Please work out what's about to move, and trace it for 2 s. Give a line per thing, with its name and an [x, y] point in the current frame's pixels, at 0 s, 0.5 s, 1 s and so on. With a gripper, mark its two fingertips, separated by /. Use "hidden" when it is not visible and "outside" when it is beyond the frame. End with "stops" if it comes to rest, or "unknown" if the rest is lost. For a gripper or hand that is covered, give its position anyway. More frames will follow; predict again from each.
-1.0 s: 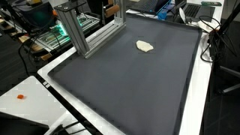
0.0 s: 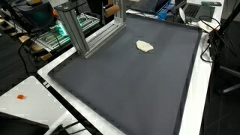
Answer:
gripper: outside outside outside [143, 1]/outside [142, 4]/outside

